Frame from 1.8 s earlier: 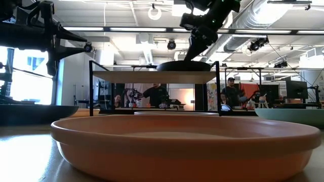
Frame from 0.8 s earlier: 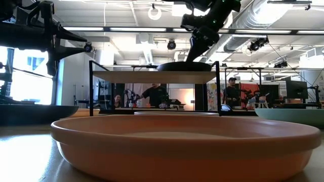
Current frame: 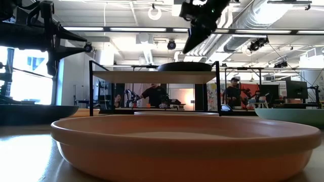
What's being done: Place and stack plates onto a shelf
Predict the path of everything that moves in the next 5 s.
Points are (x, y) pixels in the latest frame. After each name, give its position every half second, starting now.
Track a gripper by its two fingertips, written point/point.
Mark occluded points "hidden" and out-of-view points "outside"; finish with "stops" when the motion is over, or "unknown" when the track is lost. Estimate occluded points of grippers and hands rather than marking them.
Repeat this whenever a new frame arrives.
black plate: (26, 114) (26, 114) (26, 114) (26, 114) (26, 114) (26, 114) (26, 114) (26, 114) (27, 114) (27, 110) (30, 96)
robot's left gripper: (87, 49)/(87, 41) (84, 25)/(83, 17) (88, 9)/(88, 2) (98, 3)/outside (75, 39)/(79, 32) (65, 65)/(71, 60) (49, 91)/(55, 90) (41, 107)/(46, 107) (36, 118)/(42, 120) (34, 115)/(35, 115) (26, 87)/(26, 87)
robot's right gripper: (184, 52)/(183, 52) (185, 36)/(185, 36) (200, 44)/(199, 43) (208, 46)/(208, 46) (208, 40)/(208, 42) (207, 35)/(208, 38) (205, 26)/(206, 30) (206, 21)/(208, 26) (206, 21)/(207, 25) (203, 20)/(204, 24) (197, 16)/(199, 21)

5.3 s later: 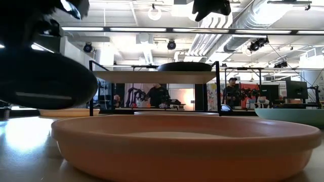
black plate: (38, 79) (68, 55) (122, 36) (143, 32) (151, 30) (157, 29) (160, 30) (162, 30) (163, 28) stops
robot's left gripper: (16, 61)/(16, 61) (27, 39)/(26, 39) (84, 38)/(84, 38) (109, 38)/(109, 38) (123, 35)/(122, 35) (126, 36)/(126, 36) (131, 34)/(130, 34) (135, 31)/(135, 32) (137, 30)/(137, 31) (139, 31)/(138, 31) (140, 35)/(138, 37)
robot's right gripper: (193, 15)/(196, 20) (187, 13)/(190, 18) (181, 13)/(187, 21) (181, 17)/(187, 24) (181, 22)/(187, 29) (184, 27)/(184, 27) stops

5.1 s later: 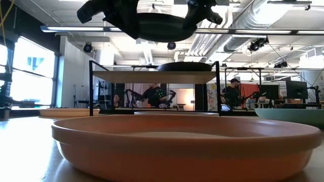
black plate: (164, 27) (166, 34) (170, 41) (175, 49) (180, 57) (184, 63) (185, 64) (184, 65) (183, 65) stops
robot's left gripper: (140, 37)/(137, 39) (140, 34)/(138, 38) (142, 22)/(141, 24) (131, 27)/(131, 30) (109, 30)/(110, 33) (107, 32)/(109, 34) (107, 33)/(108, 35) (107, 33)/(108, 36) (106, 35)/(107, 38) (105, 35)/(107, 38) (89, 41)/(91, 43)
robot's right gripper: (184, 29)/(184, 29) (187, 33)/(187, 33) (191, 39)/(191, 39) (197, 43)/(197, 43) (197, 59)/(197, 59) (201, 64)/(201, 64) (202, 65)/(202, 65) (202, 65)/(202, 65) (200, 64)/(203, 66) (198, 62)/(201, 65) (192, 41)/(194, 45)

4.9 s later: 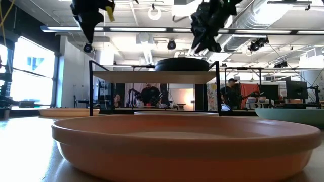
light green plate: (302, 117) (302, 117) (302, 117) (302, 117) (302, 117) (302, 117) (302, 117) (302, 117) (302, 116) (301, 110) (301, 104)
robot's left gripper: (90, 40)/(91, 43) (83, 43)/(85, 43) (89, 38)/(90, 37) (103, 35)/(102, 33) (113, 32)/(111, 30) stops
robot's right gripper: (192, 48)/(194, 52) (196, 16)/(197, 21) (216, 10)/(216, 16) outside/(229, 1) outside (273, 32)/(279, 35) (290, 81)/(296, 81) (295, 106)/(300, 105) (298, 118)/(303, 116) (297, 120)/(297, 120) (282, 95)/(282, 95)

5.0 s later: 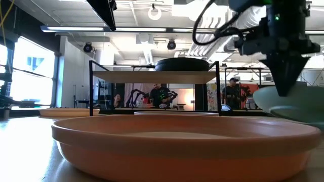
light green plate: (301, 104) (288, 76) (272, 52) (239, 44) (205, 34) (186, 33) (182, 43) (180, 53) (181, 55) stops
robot's left gripper: (114, 31)/(112, 28) (114, 31)/(112, 28) (115, 31)/(113, 29) (116, 37)/(116, 35) (117, 41)/(118, 40) stops
robot's right gripper: (282, 95)/(282, 95) (264, 62)/(264, 62) (247, 42)/(247, 42) (224, 39)/(224, 39) (195, 23)/(195, 23) (187, 22)/(187, 22) (192, 39)/(192, 39) (190, 49)/(190, 49) stops

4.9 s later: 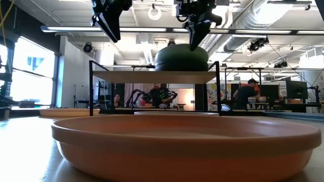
robot's left gripper: (116, 42)/(118, 41) (116, 42)/(119, 41) (116, 43)/(119, 41) (107, 44)/(108, 42) (89, 42)/(88, 40) (91, 37)/(89, 35) (89, 34)/(86, 32) stops
robot's right gripper: (191, 51)/(191, 51) (192, 51)/(191, 51) (198, 37)/(197, 38) (212, 22)/(212, 26) outside/(232, 2) outside outside outside outside outside outside

